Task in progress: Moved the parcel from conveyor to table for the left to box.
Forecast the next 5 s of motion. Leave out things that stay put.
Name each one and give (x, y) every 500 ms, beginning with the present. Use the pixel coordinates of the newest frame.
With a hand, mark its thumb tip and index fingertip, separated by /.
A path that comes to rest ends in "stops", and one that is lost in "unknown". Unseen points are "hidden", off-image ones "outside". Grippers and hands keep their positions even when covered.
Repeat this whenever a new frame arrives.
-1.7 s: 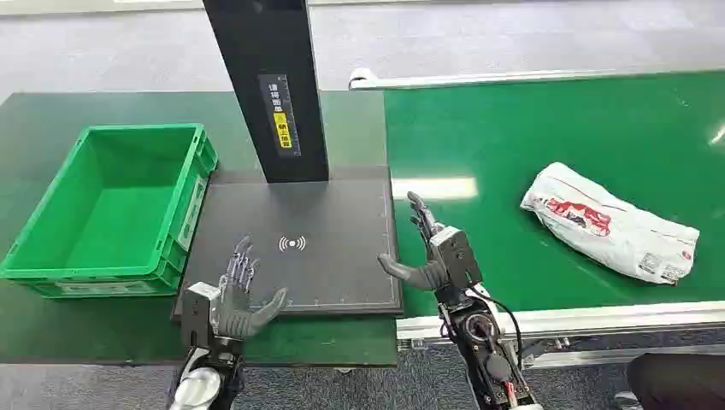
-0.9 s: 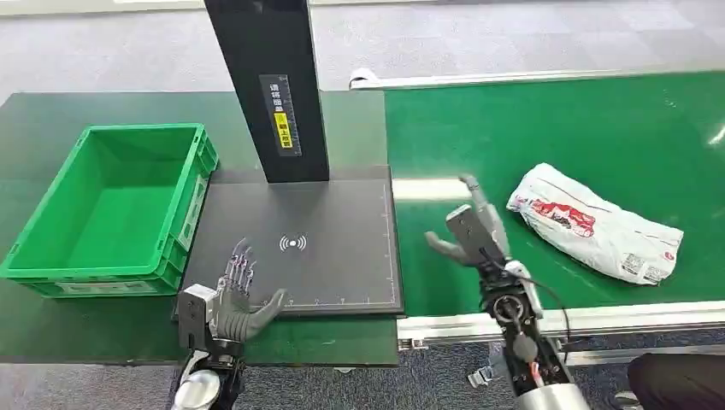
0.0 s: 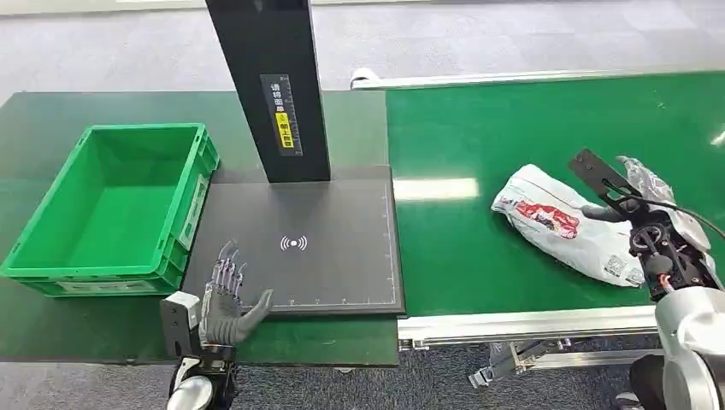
white parcel bag with red print: (578, 229) (579, 231) (577, 232) (567, 235) (553, 239) (543, 241) (535, 242) (526, 242) (521, 248) (521, 262) (522, 274)
left robot hand: (271, 291)/(234, 241) (279, 285)/(244, 236) (286, 281)/(252, 233) (289, 279)/(255, 233) (289, 279)/(254, 233) (289, 278)/(253, 233) (284, 280)/(248, 234) (278, 283)/(242, 236) (276, 283)/(242, 236) (282, 279)/(248, 234) (284, 279)/(251, 234)
right robot hand: (582, 210)/(620, 159) (594, 256)/(626, 219) (597, 287)/(625, 258) (588, 290)/(611, 262) (580, 290)/(597, 264) (574, 292)/(592, 265) (560, 283)/(572, 250) (543, 272)/(547, 231) (534, 272)/(530, 228) (534, 288)/(523, 250) (532, 289)/(521, 263)

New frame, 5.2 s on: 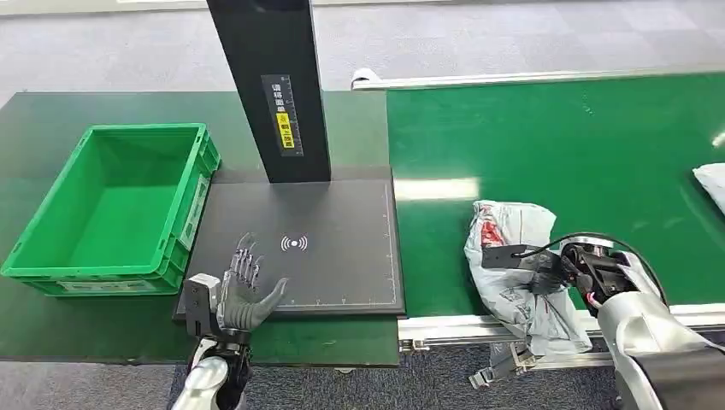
white parcel bag with red print: (522, 274) (515, 217) (457, 174) (374, 199) (309, 271) (319, 265) (324, 268) (321, 264) (308, 251) (298, 249) (289, 250)
white parcel bag with red logo and stripe: (718, 191) (717, 198) (716, 205) (715, 212) (712, 217) (708, 221) (703, 224) (697, 226) (690, 227) (683, 228) (677, 229)
left robot hand: (285, 279)/(252, 234) (271, 289)/(236, 245) (256, 278)/(208, 236) (248, 266)/(192, 227) (250, 259)/(196, 223) (264, 269)/(215, 227) (295, 288)/(253, 230) (315, 295)/(283, 233) (318, 285)/(299, 238) (307, 278)/(293, 247) (293, 271)/(281, 256)
right robot hand: (532, 290)/(521, 264) (515, 230)/(515, 193) (476, 208)/(472, 171) (405, 232)/(396, 197) (340, 275)/(327, 231) (358, 250)/(352, 185) (375, 234)/(388, 161) (386, 228)/(409, 151) (388, 238)/(410, 162) (387, 242)/(409, 167) (385, 244)/(408, 170)

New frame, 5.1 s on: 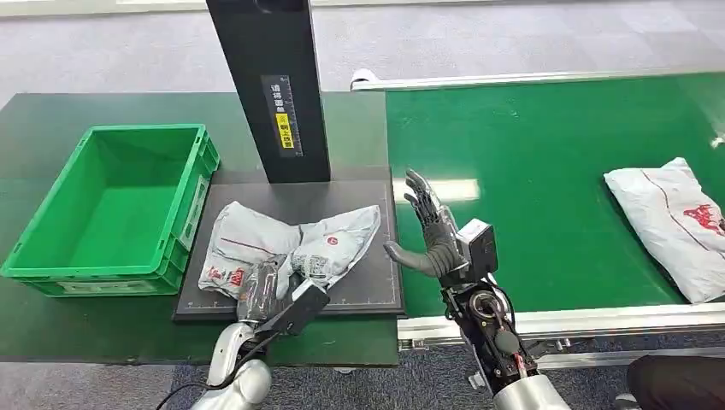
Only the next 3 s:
white parcel bag with red print: (287, 250) (241, 208) (147, 156) (128, 179) (142, 196) (142, 189) (147, 183)
white parcel bag with red logo and stripe: (675, 229) (666, 230) (657, 230) (649, 230) (641, 230) (634, 230) (630, 231)
left robot hand: (290, 270)/(279, 258) (244, 251)/(222, 230) (176, 221)/(134, 194) (179, 187)/(154, 162) (183, 204)/(161, 180) (176, 191)/(128, 141) (156, 183)/(94, 125)
right robot hand: (385, 245)/(408, 171) (400, 241)/(423, 181) (402, 248)/(425, 199) (389, 264)/(412, 215) (382, 266)/(403, 214) stops

